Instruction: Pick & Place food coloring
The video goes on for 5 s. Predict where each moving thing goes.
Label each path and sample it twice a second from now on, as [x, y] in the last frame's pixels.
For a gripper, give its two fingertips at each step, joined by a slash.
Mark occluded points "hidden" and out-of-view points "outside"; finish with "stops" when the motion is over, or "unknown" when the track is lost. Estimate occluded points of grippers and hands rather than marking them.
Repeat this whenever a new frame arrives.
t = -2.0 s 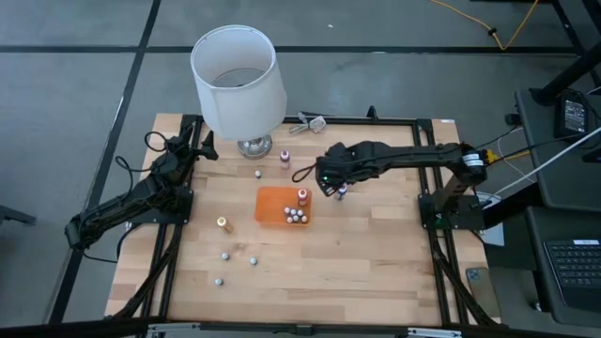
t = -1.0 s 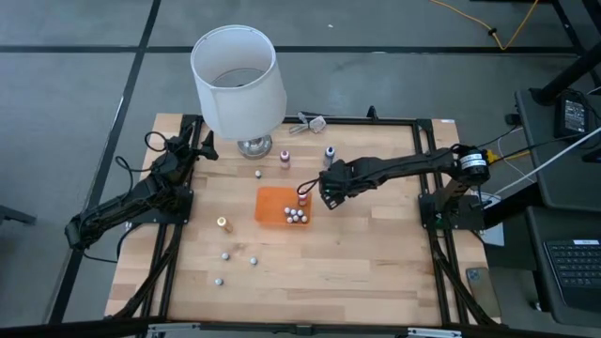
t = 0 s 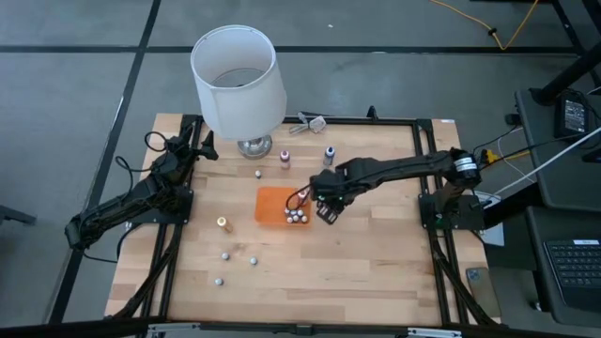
robot's right gripper: [334, 205]/[339, 199] [304, 222]/[306, 215] [290, 206]/[292, 199] [286, 199]/[288, 191] [290, 198]/[291, 191] [290, 199]/[292, 191] [291, 195]/[294, 186] [292, 191]/[295, 181] [292, 189]/[299, 174] [302, 187]/[309, 171] [334, 185]/[336, 169]

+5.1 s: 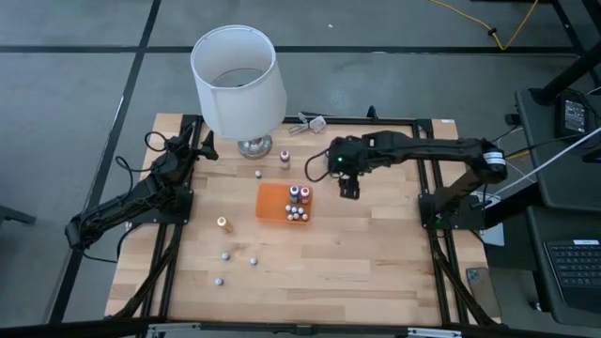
robot's right gripper: [338, 183]/[340, 167] [337, 160]/[338, 144] [328, 157]/[328, 143] [329, 161]/[329, 146] [329, 161]/[330, 149] [329, 160]/[329, 154] [339, 169]/[339, 162] [334, 200]/[332, 192] [306, 220]/[303, 213] [283, 200]/[280, 192] [279, 199]/[276, 192]

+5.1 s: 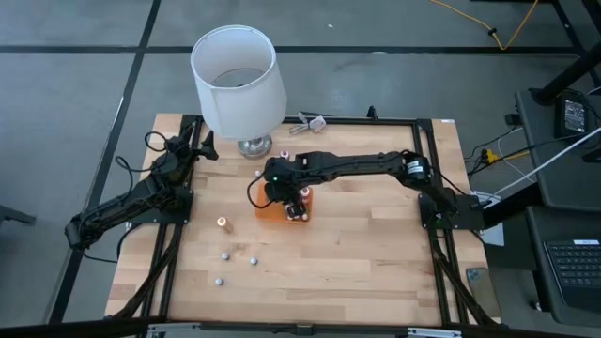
robot's right gripper: [277, 197]/[275, 190] [286, 194]/[284, 187] [288, 194]/[285, 186] [285, 189]/[282, 178] [268, 182]/[268, 171] [266, 205]/[263, 194] [273, 203]/[269, 193] [278, 199]/[274, 189] [275, 205]/[271, 196] [276, 206]/[273, 202] [269, 200]/[269, 199]

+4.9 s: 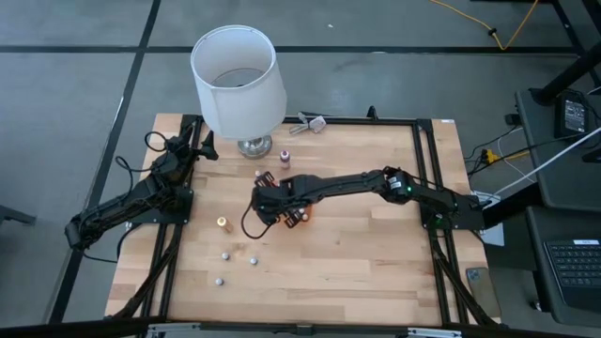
robot's right gripper: [271, 201]/[270, 201] [272, 193]/[272, 193] [277, 191]/[277, 191] [280, 191]/[280, 191] [275, 194]/[275, 193] [276, 186]/[275, 185] [283, 185]/[285, 175] [296, 180]/[299, 166] [328, 184]/[331, 165] [348, 171]/[356, 155] [367, 148]/[379, 136]

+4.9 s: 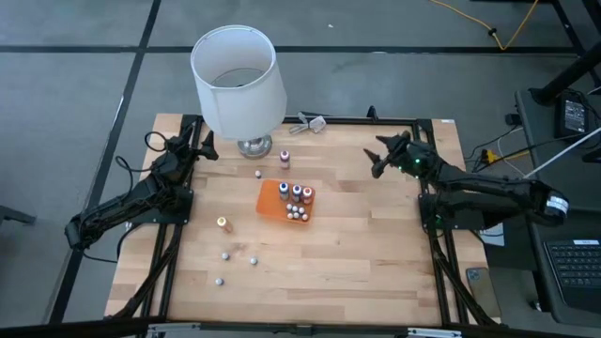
robot's left gripper: [192, 127]/[212, 130] [192, 127]/[212, 130] [192, 127]/[212, 130] [192, 127]/[212, 130] [192, 127]/[212, 130] [192, 127]/[212, 130] [192, 127]/[212, 130] [192, 127]/[212, 130] [192, 127]/[212, 130] [194, 128]/[213, 130] [211, 133]/[223, 136]
robot's right gripper: [363, 150]/[375, 137] [379, 146]/[392, 137] [384, 152]/[398, 145] [386, 149]/[399, 143] [388, 145]/[402, 139] [393, 143]/[397, 140] stops

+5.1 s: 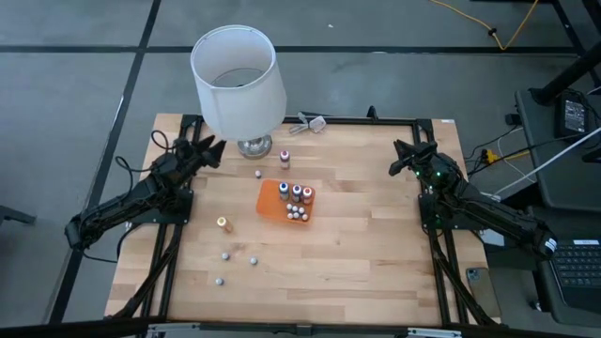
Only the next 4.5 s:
robot's left gripper: [215, 135]/[226, 139] [223, 143]/[231, 148] [218, 142]/[229, 149] [228, 155]/[240, 167] [232, 172]/[247, 184] [230, 175]/[250, 182] [235, 174]/[257, 173] [241, 165]/[262, 169] [241, 168]/[262, 164] [249, 171]/[269, 168]

